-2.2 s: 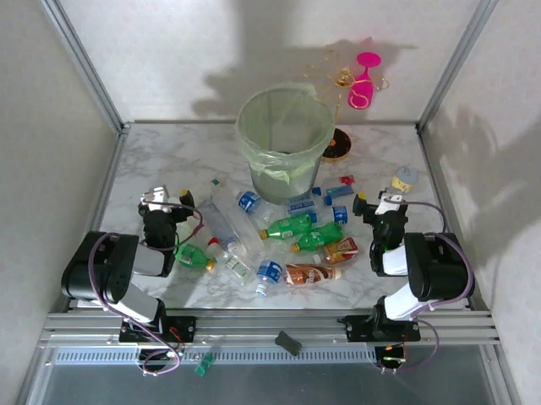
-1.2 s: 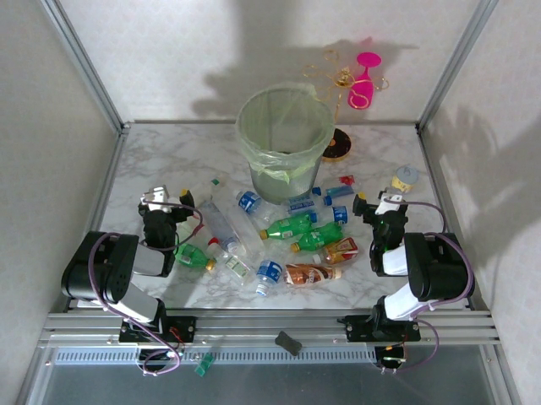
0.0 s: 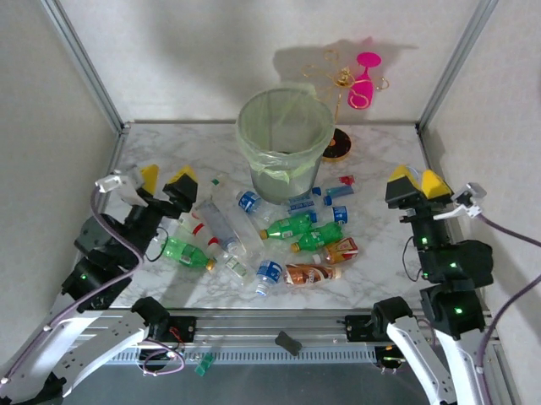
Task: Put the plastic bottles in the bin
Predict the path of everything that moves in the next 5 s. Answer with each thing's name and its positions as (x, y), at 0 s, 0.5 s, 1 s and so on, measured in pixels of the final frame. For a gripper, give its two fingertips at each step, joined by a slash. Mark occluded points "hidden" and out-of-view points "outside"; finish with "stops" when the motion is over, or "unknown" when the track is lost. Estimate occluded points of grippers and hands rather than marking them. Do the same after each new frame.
green bottle with yellow cap: (191, 256) (191, 256) (191, 256) (190, 257) (189, 260) (187, 262) (188, 240) (202, 208) (217, 197) (220, 200) (224, 205)
robot's left gripper: (160, 165)/(190, 166) (168, 233)/(192, 212) (155, 265)/(170, 237) (164, 261)/(180, 237) (171, 261)/(183, 242) (172, 263)/(182, 248) (173, 241)/(182, 226) (197, 191)/(204, 185) (223, 180)/(225, 182) (226, 183)/(226, 186) (231, 186)/(231, 191)
robot's right gripper: (399, 166)/(423, 170) (359, 205)/(385, 216) (356, 211)/(382, 223) (341, 216)/(364, 222) (343, 206)/(368, 212) (345, 203)/(371, 208) (358, 196)/(387, 204) (312, 203)/(329, 200) (237, 229)/(249, 213) (226, 219)/(231, 205) (225, 214)/(228, 205)

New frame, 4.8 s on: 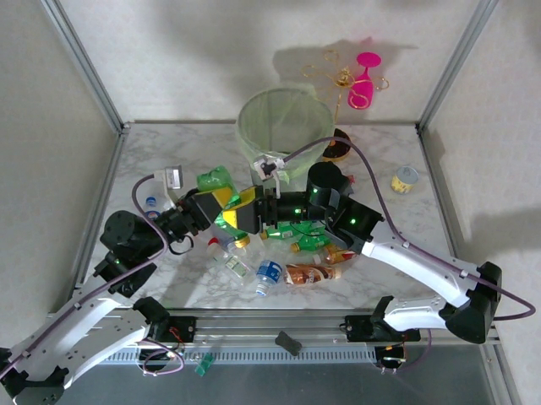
green bottle with yellow cap: (223, 205) (225, 206) (246, 186) (294, 105) (286, 118) (281, 128) hidden hidden hidden hidden hidden
robot's left gripper: (230, 185)/(230, 189) (230, 185)/(231, 192) (200, 175)/(209, 180) (206, 180)/(225, 179) (204, 189)/(224, 188) (202, 193)/(222, 192) (195, 194)/(216, 191) (187, 192)/(211, 187) (147, 196)/(169, 178) (121, 201)/(141, 184) (130, 214)/(149, 201)
robot's right gripper: (224, 216)/(228, 205) (225, 214)/(229, 206) (244, 192)/(249, 186) (286, 108)/(302, 108) (279, 124)/(295, 123) (274, 138)/(293, 135) (271, 140)/(295, 136) (276, 123)/(303, 119) (282, 147)/(310, 141) (287, 181)/(309, 175) (277, 188)/(298, 180)

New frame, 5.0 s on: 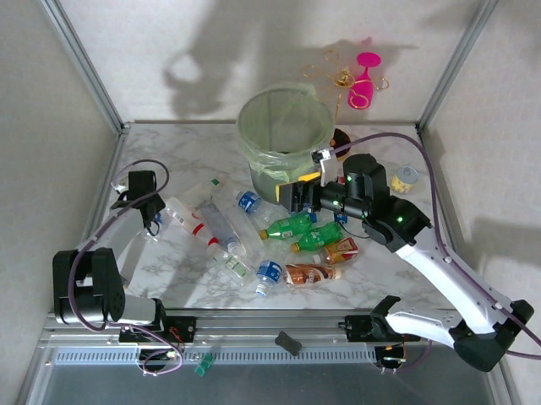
Pepsi bottle with blue cap: (151, 220) (151, 220) (155, 219) (155, 215) (172, 194) (219, 174) (223, 180) (231, 187) (234, 187) (239, 184) (268, 145)
robot's left gripper: (130, 214)/(149, 202) (137, 220)/(156, 209) (138, 224)/(156, 213) (138, 217)/(152, 208) (163, 179)/(177, 171) (220, 164)/(230, 166) (225, 163)/(227, 169) (236, 174)/(236, 180) (235, 172)/(237, 179) (231, 167)/(237, 176) (179, 152)/(191, 164)
robot's right gripper: (277, 189)/(298, 181) (265, 197)/(284, 188) (261, 200)/(280, 190) (265, 193)/(285, 184) (270, 185)/(290, 175) (260, 186)/(277, 173) (230, 217)/(237, 199) (223, 213)/(228, 198) (224, 208)/(228, 198) (229, 204)/(233, 195) (250, 177)/(264, 170)

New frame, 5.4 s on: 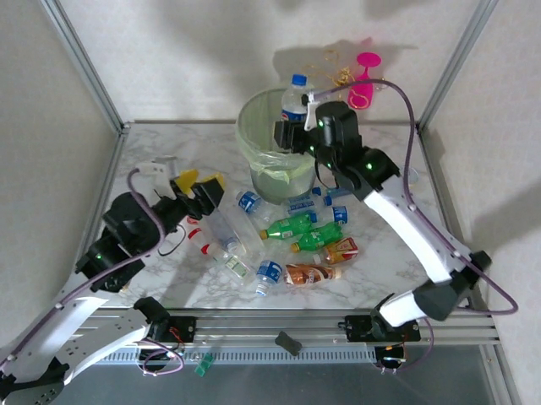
robot's left gripper: (198, 171)/(220, 174) (201, 195)/(226, 198) (201, 194)/(226, 197) (202, 194)/(227, 197) (200, 194)/(225, 195) (196, 206)/(219, 195) (201, 247)/(219, 233) (203, 258)/(216, 245) (209, 256)/(220, 245) (208, 255)/(217, 246) (205, 248)/(214, 240)
robot's right gripper: (278, 126)/(298, 124) (271, 134)/(291, 131) (280, 140)/(299, 137) (275, 147)/(298, 143) (282, 124)/(306, 121) (301, 151)/(322, 150) (318, 182)/(338, 180) (322, 181)/(343, 180) stops

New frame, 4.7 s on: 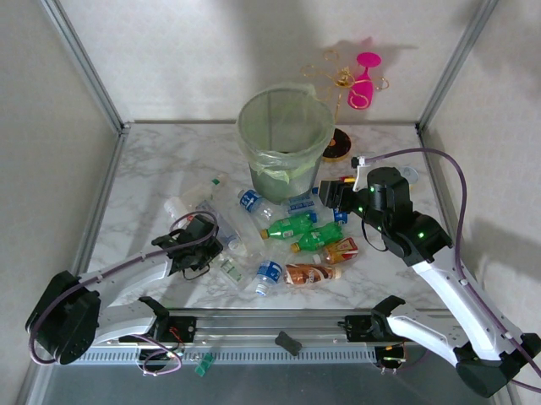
clear bottle with white cap and pale label: (228, 268) (225, 252) (227, 230) (229, 221) (229, 220) (235, 213) (260, 170) (289, 111) hidden hidden hidden
robot's left gripper: (207, 255)/(215, 247) (205, 232)/(214, 225) (207, 195)/(215, 191) (213, 187)/(221, 183) (213, 186)/(221, 182) (210, 185)/(225, 179) (172, 176)/(196, 173) (186, 196)/(212, 193) (191, 199)/(217, 196) (194, 203)/(220, 200) (195, 204)/(220, 202)
robot's right gripper: (323, 183)/(344, 182) (316, 184)/(342, 183) (271, 206)/(287, 194) (231, 221)/(253, 202) (226, 226)/(242, 213) (230, 223)/(243, 212) (257, 185)/(272, 178) (282, 112)/(300, 110) (277, 128)/(294, 126) (276, 140)/(293, 137) (272, 145)/(297, 141)

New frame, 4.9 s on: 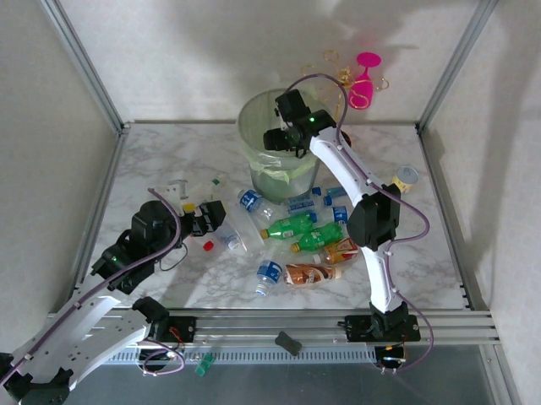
robot's left gripper: (195, 204)/(220, 202) (194, 204)/(220, 200) (191, 200)/(216, 195) (192, 202)/(215, 195) (200, 214)/(222, 206) (203, 217)/(225, 209) (202, 217)/(224, 209) (203, 217)/(225, 210) (203, 217)/(224, 210) (207, 214)/(228, 207) (211, 212)/(232, 205)
robot's right gripper: (272, 145)/(297, 141) (275, 130)/(302, 126) (293, 129)/(320, 126) (297, 185)/(320, 179) (279, 232)/(301, 220) (278, 269)/(303, 252) (282, 277)/(308, 262) (280, 283)/(304, 263) (284, 286)/(306, 264) (294, 248)/(316, 251) (328, 267)/(340, 286)

